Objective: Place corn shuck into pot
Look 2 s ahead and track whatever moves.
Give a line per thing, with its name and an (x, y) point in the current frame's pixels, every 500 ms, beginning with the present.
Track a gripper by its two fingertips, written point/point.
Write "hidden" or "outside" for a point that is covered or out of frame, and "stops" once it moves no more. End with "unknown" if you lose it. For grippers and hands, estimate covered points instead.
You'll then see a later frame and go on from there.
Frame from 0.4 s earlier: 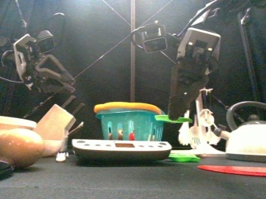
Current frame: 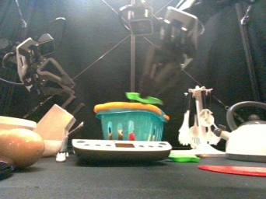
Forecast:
green corn shuck: (144, 99) (52, 83) (26, 95) hidden hidden
left gripper: (74, 85)/(73, 93) (69, 90)/(68, 98) stops
right gripper: (142, 98)/(150, 96) (45, 81)/(57, 84) (15, 92)/(32, 95) (4, 99)/(24, 104) (5, 102)/(28, 110)

